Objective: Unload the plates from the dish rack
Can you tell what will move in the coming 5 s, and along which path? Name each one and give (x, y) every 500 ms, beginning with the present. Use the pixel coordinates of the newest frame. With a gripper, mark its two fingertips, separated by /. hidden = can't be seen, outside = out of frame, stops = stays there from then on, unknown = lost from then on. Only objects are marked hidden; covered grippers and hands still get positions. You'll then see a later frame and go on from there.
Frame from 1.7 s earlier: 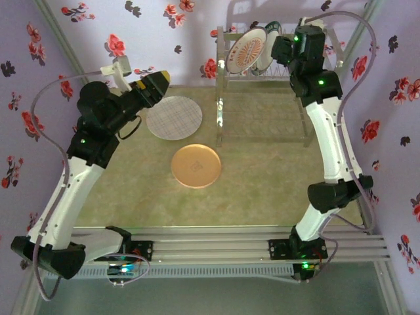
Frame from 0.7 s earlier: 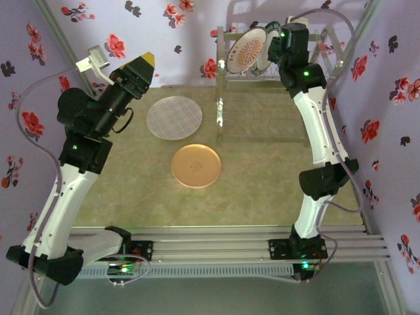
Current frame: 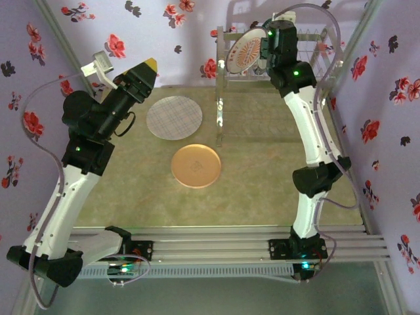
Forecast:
green-rimmed white plate: (267, 47) (274, 45) (297, 35) (312, 41) (293, 63) (263, 68) (253, 68) (236, 82) (211, 122) (189, 159) (191, 165)
robot's left gripper: (145, 63)/(153, 59) (146, 64)/(153, 60) (150, 59)/(157, 55) (178, 52)/(185, 48) (222, 65)/(232, 61) (228, 75)/(237, 72) (227, 70)/(228, 70) (217, 81)/(217, 81) (178, 118)/(179, 118) (172, 161)/(172, 160) (175, 167)/(175, 167)
robot's right gripper: (277, 38)/(279, 38) (283, 34)/(283, 34) (303, 23)/(304, 23) (348, 36)/(348, 36) (322, 65)/(322, 65) (295, 66)/(295, 67) (285, 68)/(286, 68) (274, 71)/(291, 76) (246, 112)/(266, 103) (239, 122)/(259, 110) (237, 125)/(257, 113)

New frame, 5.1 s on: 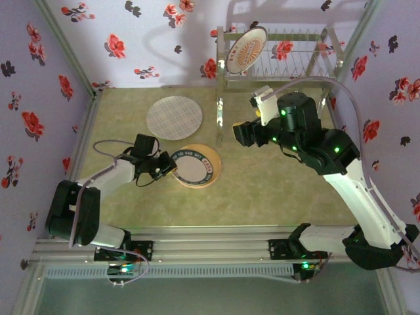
white plate with orange sunburst: (247, 51) (247, 51) (247, 51) (247, 51) (247, 51) (247, 51) (247, 51) (247, 51) (247, 50) (250, 47) (255, 41)
robot's left gripper: (175, 167)/(176, 167) (179, 165)/(180, 164) (175, 166)/(184, 160) (172, 163)/(186, 156) (167, 154)/(182, 148) (159, 102)/(173, 96) (154, 89)/(168, 85) (153, 88)/(166, 83) stops
robot's right gripper: (236, 125)/(256, 114) (235, 126)/(255, 114) (235, 125)/(255, 114) (250, 102)/(276, 94) (282, 69)/(311, 70) (278, 42)/(300, 50) (266, 35)/(281, 43) (265, 36)/(277, 42) (262, 40)/(270, 44) (265, 37)/(266, 38) (264, 35)/(266, 35)

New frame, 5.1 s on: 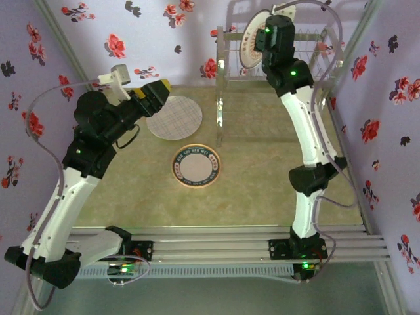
white plate with orange sunburst: (257, 39) (286, 27) (301, 48) (291, 55) (277, 63) (264, 70) (262, 79) (237, 107) (203, 148) (191, 167) (193, 167)
robot's left gripper: (155, 85)/(167, 81) (175, 82)/(186, 77) (216, 77)/(226, 70) (239, 81)/(249, 73) (242, 79)/(248, 73) (243, 74)/(243, 74) (240, 82)/(241, 82) (209, 114)/(210, 114) (184, 151)/(185, 151) (176, 171)/(176, 170) (178, 171)/(179, 171)
robot's right gripper: (272, 28)/(274, 29) (312, 14)/(314, 14) (329, 42)/(331, 43) (314, 51)/(315, 52) (297, 63)/(298, 64) (292, 65)/(293, 66) (284, 66)/(299, 76) (283, 92)/(305, 93) (268, 128)/(289, 121) (251, 148)/(270, 140) (243, 150)/(260, 141)

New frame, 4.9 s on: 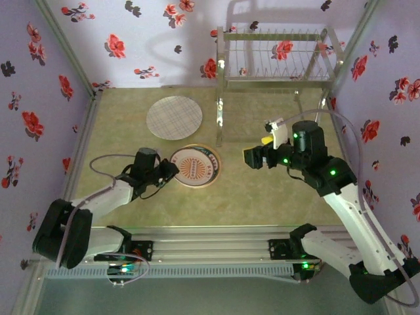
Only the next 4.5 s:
robot's left gripper: (177, 170)/(178, 169) (180, 169)/(180, 169) (181, 168)/(183, 166) (177, 169)/(184, 163) (177, 171)/(185, 165) (170, 171)/(184, 165) (143, 155)/(164, 143) (110, 160)/(135, 149) (108, 155)/(132, 150) (111, 154)/(134, 149)
robot's right gripper: (244, 150)/(262, 141) (241, 149)/(260, 139) (241, 149)/(260, 139) (241, 149)/(260, 139) (241, 149)/(260, 138) (242, 147)/(263, 137) (280, 132)/(309, 134) (297, 162)/(322, 167) (288, 149)/(310, 154) (289, 145)/(311, 152)

